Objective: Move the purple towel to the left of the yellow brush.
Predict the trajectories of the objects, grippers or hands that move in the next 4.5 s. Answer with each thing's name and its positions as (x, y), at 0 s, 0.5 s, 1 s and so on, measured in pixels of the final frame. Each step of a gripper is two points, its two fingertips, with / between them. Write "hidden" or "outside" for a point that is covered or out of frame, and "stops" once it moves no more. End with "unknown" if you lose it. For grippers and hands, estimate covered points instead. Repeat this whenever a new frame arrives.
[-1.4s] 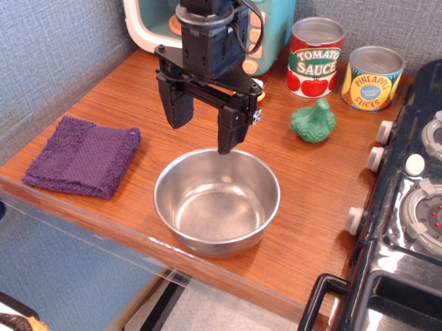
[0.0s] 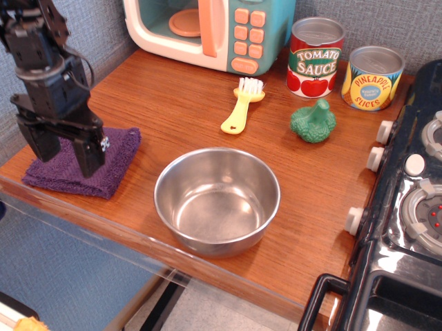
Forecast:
purple towel: (84, 157) (84, 157) (84, 157) (88, 152) (105, 129) (151, 100) (182, 93) (209, 95) (215, 95) (215, 95)
yellow brush: (242, 105) (242, 105) (242, 105) (242, 105) (242, 105) (242, 105) (248, 107) (263, 112) stops
black robot gripper: (46, 160)/(90, 176) (49, 161)/(91, 176) (53, 162)/(92, 177) (58, 157)/(97, 172) (77, 132)/(114, 144) (124, 101)/(159, 113) (159, 79)/(193, 91) (192, 49)/(227, 59) (169, 29)/(207, 42) (120, 53)/(162, 68)

